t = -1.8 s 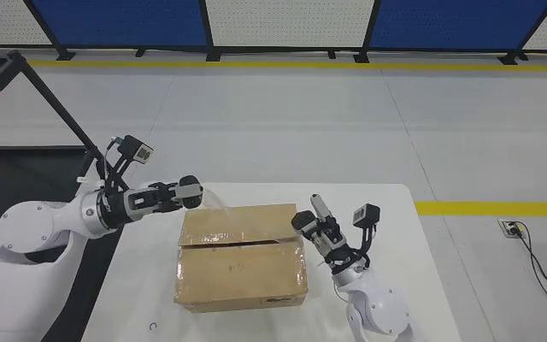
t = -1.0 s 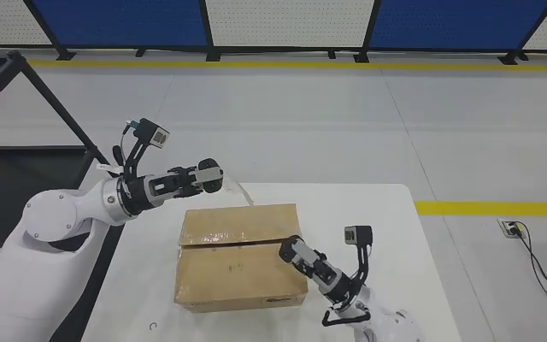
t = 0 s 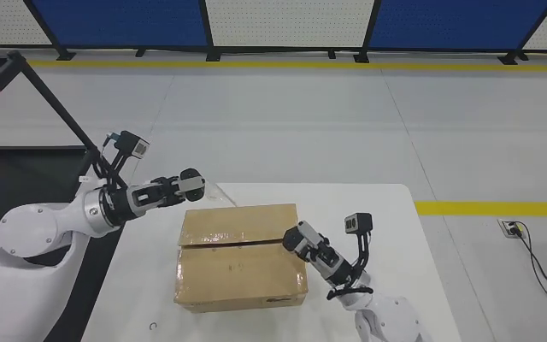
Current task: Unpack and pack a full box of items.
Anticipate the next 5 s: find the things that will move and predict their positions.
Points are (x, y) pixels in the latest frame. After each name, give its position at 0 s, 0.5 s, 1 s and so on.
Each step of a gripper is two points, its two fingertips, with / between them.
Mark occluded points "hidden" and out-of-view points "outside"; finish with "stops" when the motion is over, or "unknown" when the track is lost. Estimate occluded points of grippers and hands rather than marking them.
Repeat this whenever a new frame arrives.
clear packing tape strip: (251, 218) (244, 226) (239, 229) (237, 236) (237, 240) (236, 242) stops
robot's left gripper: (206, 180)/(206, 180) (196, 192)/(196, 192) (186, 197)/(186, 197) (182, 208)/(182, 208) (183, 215)/(183, 215) (181, 217)/(180, 217) (179, 221)/(179, 221) (177, 226)/(177, 226) (177, 230)/(177, 230) (176, 234)/(176, 226) (156, 224)/(145, 201)
robot's right gripper: (302, 224)/(287, 232) (283, 212)/(277, 227) (261, 208)/(266, 228) (256, 209)/(260, 229) (249, 212)/(256, 232) (247, 212)/(253, 232) (245, 212)/(251, 232) (235, 212)/(244, 233) (226, 214)/(239, 235) (221, 220)/(238, 241) (221, 219)/(239, 240)

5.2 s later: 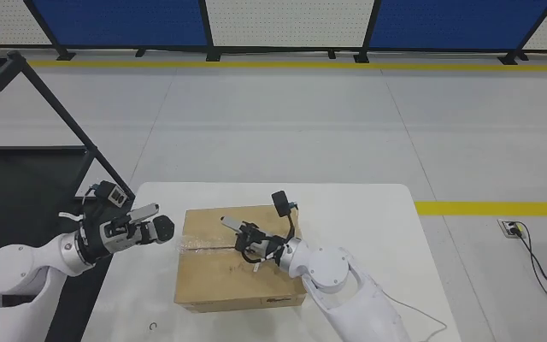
robot's left gripper: (173, 226)/(155, 206) (195, 237)/(191, 212) (185, 239)/(183, 214) (166, 215)/(137, 192) (146, 205)/(95, 188) (145, 201)/(109, 180) (145, 204)/(118, 184) (145, 208)/(113, 184) stops
robot's right gripper: (222, 217)/(240, 238) (229, 215)/(244, 238) (227, 215)/(243, 237) (228, 212)/(242, 234) (197, 215)/(214, 228) (194, 234)/(195, 234) (189, 242)/(189, 242) (206, 240)/(206, 240) (238, 240)/(238, 240) (272, 232)/(272, 232) (308, 229)/(308, 229)

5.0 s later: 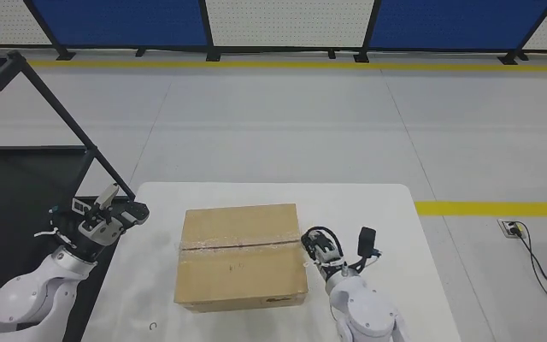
robot's left gripper: (145, 208)/(113, 184) (145, 208)/(113, 184) (171, 243)/(149, 217) (169, 236)/(153, 210) (179, 241)/(163, 213) (180, 244)/(170, 216) (169, 231)/(153, 203) (143, 203)/(101, 177) stops
robot's right gripper: (308, 229)/(308, 229) (286, 227)/(286, 228) (277, 226)/(277, 226) (278, 227)/(278, 227) (279, 226)/(279, 226) (273, 226)/(273, 227) (261, 228)/(261, 229) (215, 234)/(215, 235) (222, 234)/(222, 234) (272, 232)/(272, 232) (312, 230)/(312, 230)

